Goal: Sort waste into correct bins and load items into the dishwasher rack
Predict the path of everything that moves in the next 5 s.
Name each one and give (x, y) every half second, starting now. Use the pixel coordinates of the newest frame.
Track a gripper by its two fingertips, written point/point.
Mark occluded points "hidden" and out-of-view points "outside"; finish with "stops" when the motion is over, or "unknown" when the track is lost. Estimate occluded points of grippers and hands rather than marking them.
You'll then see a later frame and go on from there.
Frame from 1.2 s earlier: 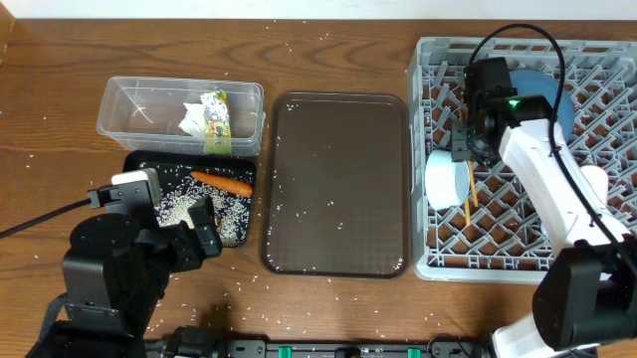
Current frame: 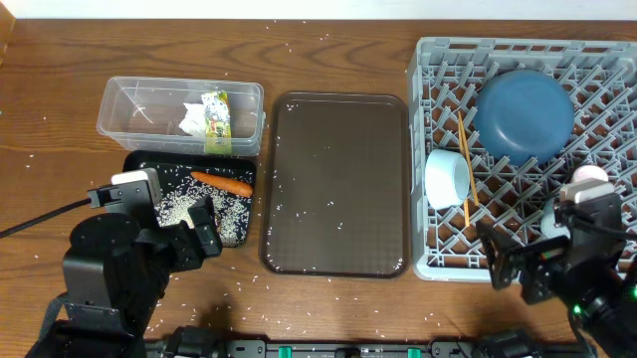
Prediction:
left gripper: (131, 199)/(206, 198) (131, 199)/(206, 198) (131, 199)/(206, 198) (131, 199)/(206, 198) (131, 199)/(206, 198) (139, 190)/(211, 188) (157, 186)/(222, 184) (184, 200)/(238, 200) (190, 203)/(242, 203) stops
right gripper: (479, 224)/(553, 213) (469, 216)/(539, 210) (459, 207)/(524, 206) (457, 205)/(519, 203) stops

